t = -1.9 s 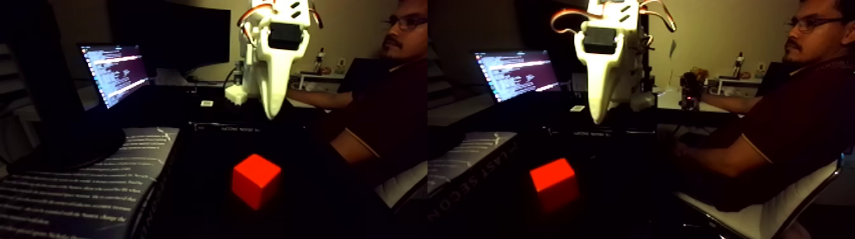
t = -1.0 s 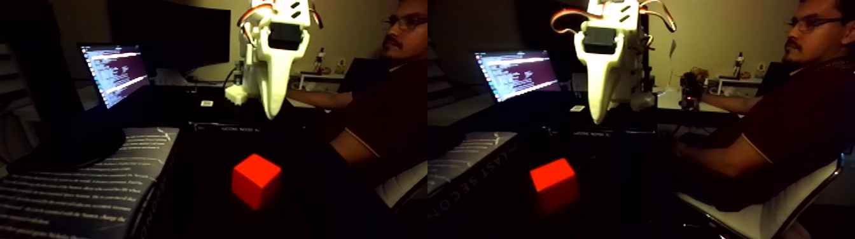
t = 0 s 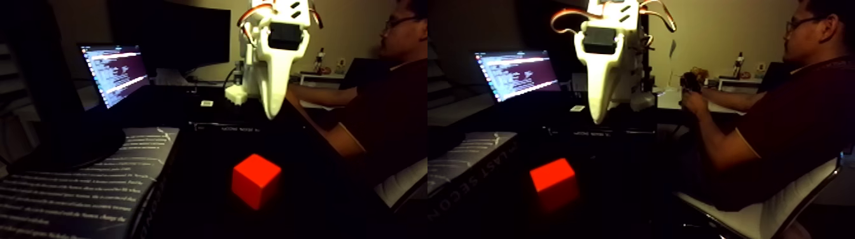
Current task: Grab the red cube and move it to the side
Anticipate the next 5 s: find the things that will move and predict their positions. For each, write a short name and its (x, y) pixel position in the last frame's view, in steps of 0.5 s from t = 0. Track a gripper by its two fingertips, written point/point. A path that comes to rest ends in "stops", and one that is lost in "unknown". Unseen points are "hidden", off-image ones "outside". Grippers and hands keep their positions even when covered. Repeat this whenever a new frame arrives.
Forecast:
white gripper: (269, 115)/(271, 117) (270, 115)/(273, 117) (274, 110)/(277, 113) (266, 88)/(271, 89) (258, 75)/(265, 75) (251, 107)/(303, 119) (265, 119)/(326, 134) (263, 118)/(325, 134) (255, 121)/(315, 140) (243, 132)/(300, 157) (239, 148)/(293, 177)

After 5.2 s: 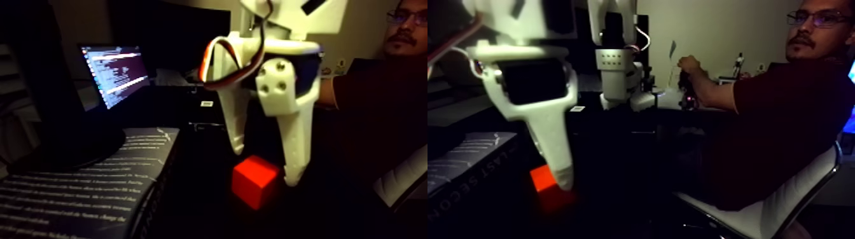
red cube: (255, 182) (254, 182) (253, 175) (253, 158) (252, 140) (222, 95) (172, 32) (141, 102) (129, 130) (128, 142) (128, 142)
white gripper: (238, 155)/(291, 186) (236, 166)/(285, 196) (235, 165)/(279, 195) (236, 148)/(275, 174) (236, 130)/(270, 154) (213, 86)/(231, 103) (175, 24)/(170, 32) (144, 103)/(135, 113) (132, 131)/(121, 144) (133, 144)/(122, 159) (135, 144)/(119, 162)

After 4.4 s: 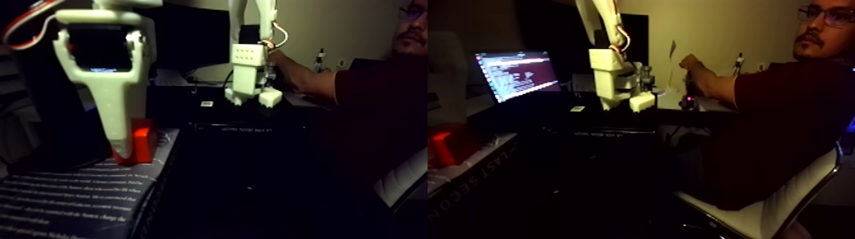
white gripper: (132, 144)/(123, 159) (134, 144)/(120, 162) (136, 144)/(116, 164) (189, 111)/(159, 116) (235, 87)/(205, 82) (254, 102)/(252, 104) (264, 112)/(263, 114) (277, 115)/(279, 117) stops

